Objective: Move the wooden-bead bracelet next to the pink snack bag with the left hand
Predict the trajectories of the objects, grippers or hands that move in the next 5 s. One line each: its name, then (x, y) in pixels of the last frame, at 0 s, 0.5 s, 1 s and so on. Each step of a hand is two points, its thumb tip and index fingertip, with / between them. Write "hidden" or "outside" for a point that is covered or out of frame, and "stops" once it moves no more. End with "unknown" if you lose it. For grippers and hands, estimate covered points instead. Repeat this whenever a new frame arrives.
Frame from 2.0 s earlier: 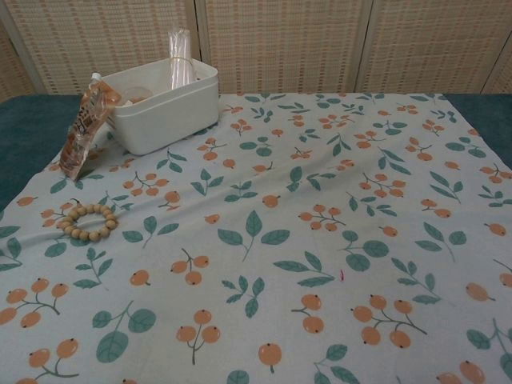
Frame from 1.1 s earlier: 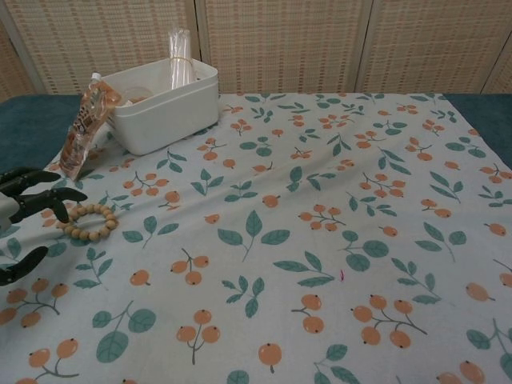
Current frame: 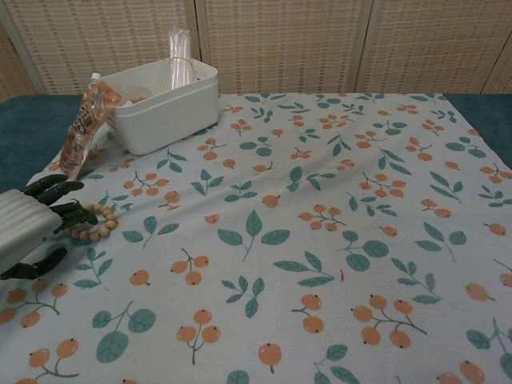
wooden-bead bracelet: (89, 222) (88, 222) (84, 222) (67, 223) (59, 221) (48, 188) (38, 102) (17, 108) (8, 114) (11, 117) (14, 115)
left robot hand: (65, 250)/(85, 220) (63, 246)/(87, 227) (63, 244)/(83, 227) (58, 235)/(67, 225) (58, 228)/(65, 220) (54, 186)/(58, 182) (34, 87)/(32, 103) (19, 92)/(21, 108) (11, 98)/(16, 114) (10, 101)/(19, 117) (15, 100)/(23, 117)

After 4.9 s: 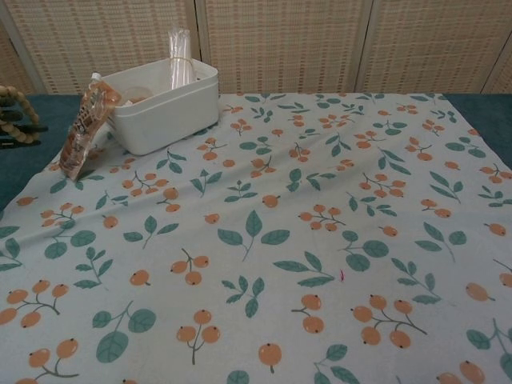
wooden-bead bracelet: (14, 114) (16, 118) (15, 119) (13, 116) (21, 119) (22, 123) (18, 122) (17, 120) (18, 117) (26, 126) (35, 137)
left robot hand: (15, 101)/(22, 116) (13, 99)/(24, 120) (8, 100)/(24, 120) (16, 102)/(30, 117) (22, 108)/(44, 112) (12, 97)/(35, 112) (6, 86)/(24, 110) (6, 91)/(23, 107) (7, 90)/(24, 104) (17, 104)/(31, 114) (28, 121)/(38, 128)

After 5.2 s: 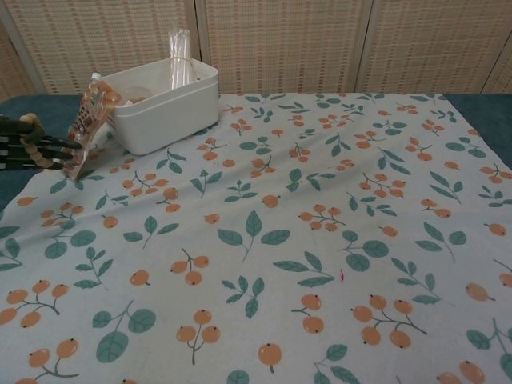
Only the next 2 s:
wooden-bead bracelet: (38, 142) (45, 138) (89, 191) stops
left robot hand: (31, 127)/(42, 134) (10, 121)/(74, 124) (14, 128)/(76, 130) (18, 144)/(81, 146) (0, 140)/(4, 134)

